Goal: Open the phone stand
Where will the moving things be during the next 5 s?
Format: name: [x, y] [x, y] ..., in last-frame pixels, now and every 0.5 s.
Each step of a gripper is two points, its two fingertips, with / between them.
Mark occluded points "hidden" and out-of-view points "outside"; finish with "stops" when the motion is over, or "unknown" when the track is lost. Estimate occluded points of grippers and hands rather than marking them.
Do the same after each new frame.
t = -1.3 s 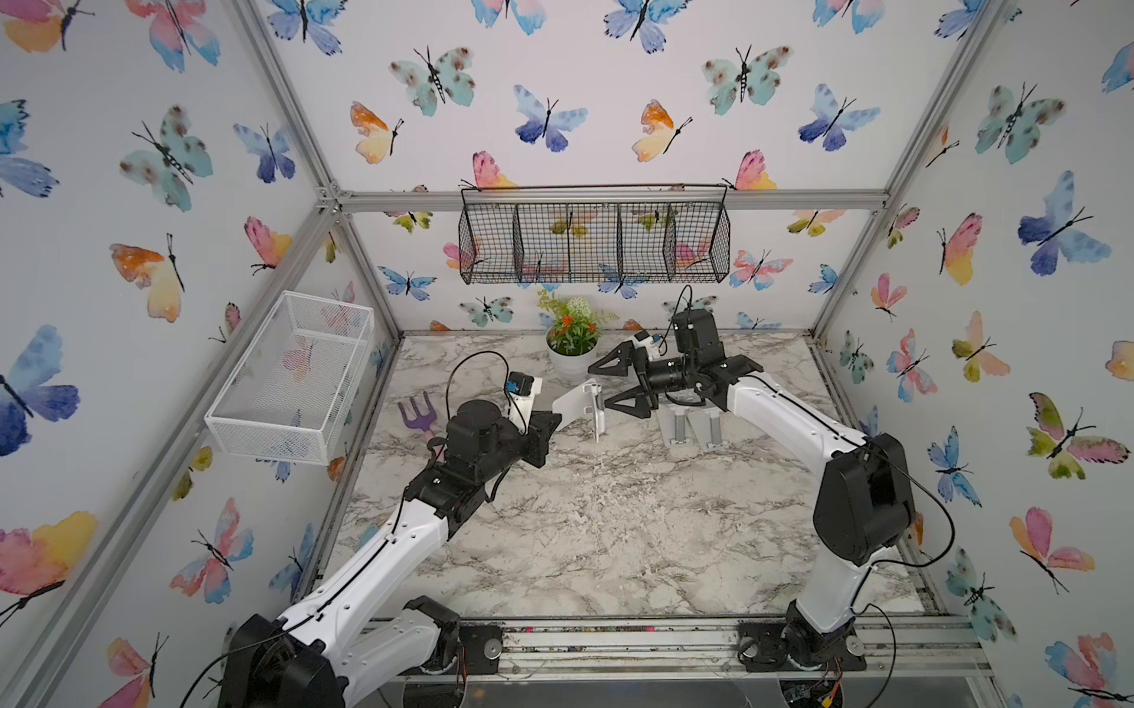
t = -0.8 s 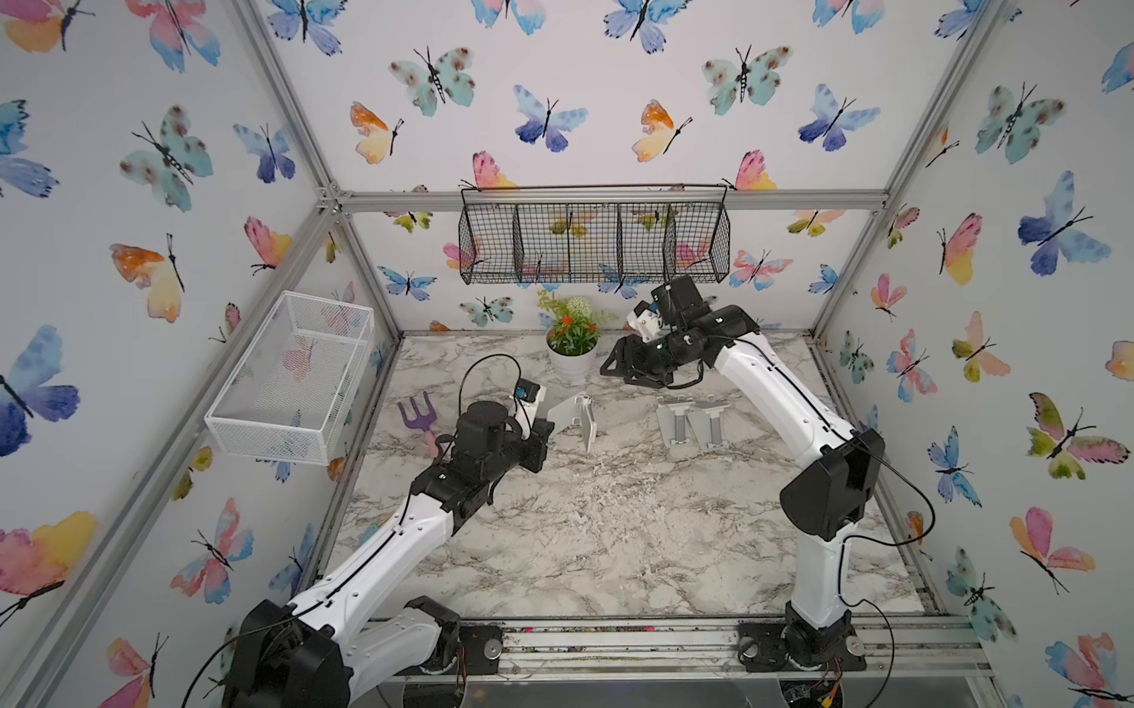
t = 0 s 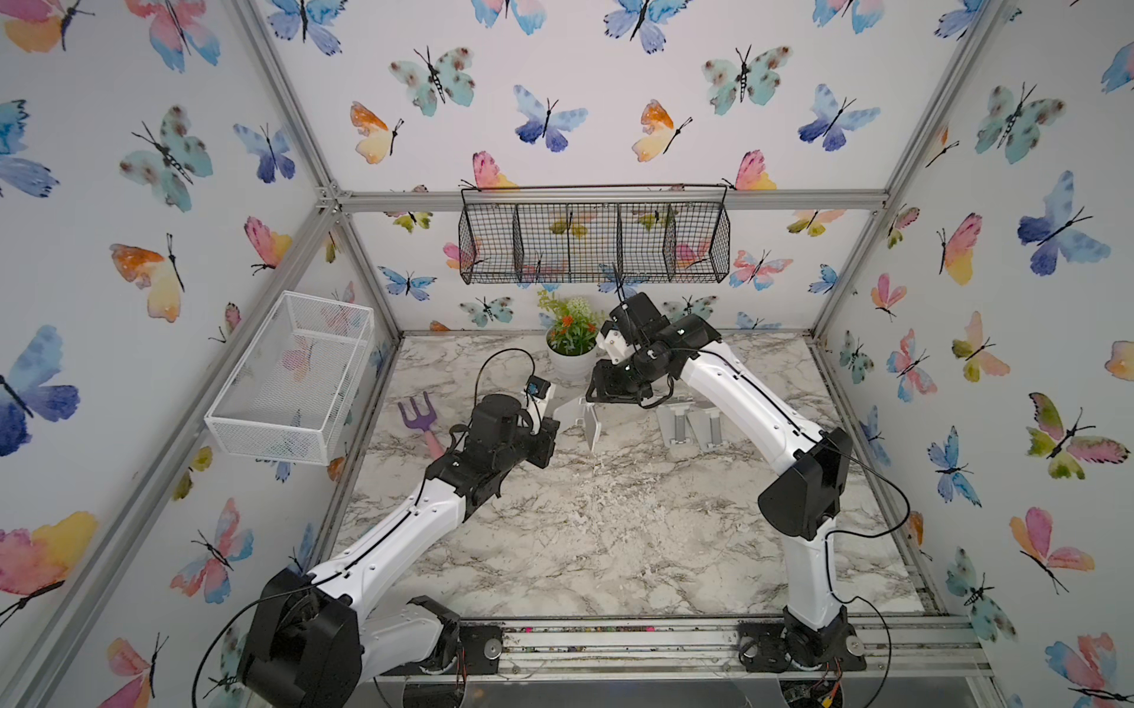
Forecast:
white folding phone stand: [579, 418] [583, 420] [589, 419] [591, 424] [583, 445] [576, 466] [594, 457] [602, 423] [601, 455] [583, 435] [575, 431]
robot's left gripper: [554, 423]/[558, 424] [557, 420]/[560, 422] [560, 420]/[564, 422] [567, 404]/[571, 406] [572, 397]/[576, 399] [545, 384]/[547, 384] [526, 376]/[535, 378] [489, 398]/[535, 408] [486, 410]/[534, 421] [485, 416]/[532, 428] [484, 418]/[531, 430]
robot's right gripper: [586, 399]/[603, 400] [588, 412]/[596, 411] [594, 416]/[595, 416] [596, 412]/[598, 412] [591, 412]/[593, 411] [573, 457]/[574, 457] [588, 446]/[589, 446] [600, 412]/[601, 413] [594, 433]/[595, 434] [582, 406]/[583, 408] [574, 407]/[574, 409]

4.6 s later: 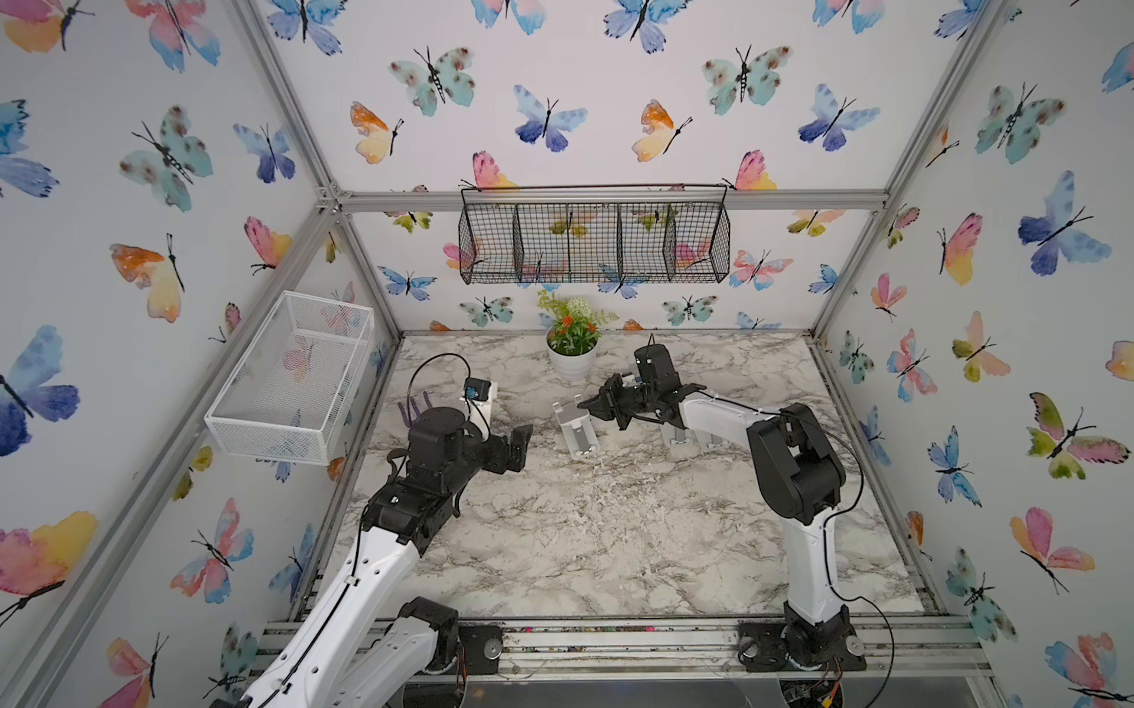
robot's left gripper: [485, 416]/[532, 429] [484, 418]/[531, 430] [483, 416]/[530, 430] [478, 406]/[528, 420] [461, 430]/[509, 435] [425, 452]/[473, 444] [409, 452]/[455, 439] [425, 448]/[470, 439] [424, 446]/[470, 437] [425, 446]/[471, 437] [451, 439]/[495, 444]
robot's right gripper: [578, 407]/[579, 408] [573, 409]/[575, 412] [566, 378]/[582, 414] [586, 375]/[615, 400] [650, 382]/[692, 385] [723, 419]/[767, 422] [736, 441]/[781, 442] [738, 439]/[782, 441] [739, 429]/[784, 431] [738, 429]/[782, 431] [728, 433]/[769, 426]

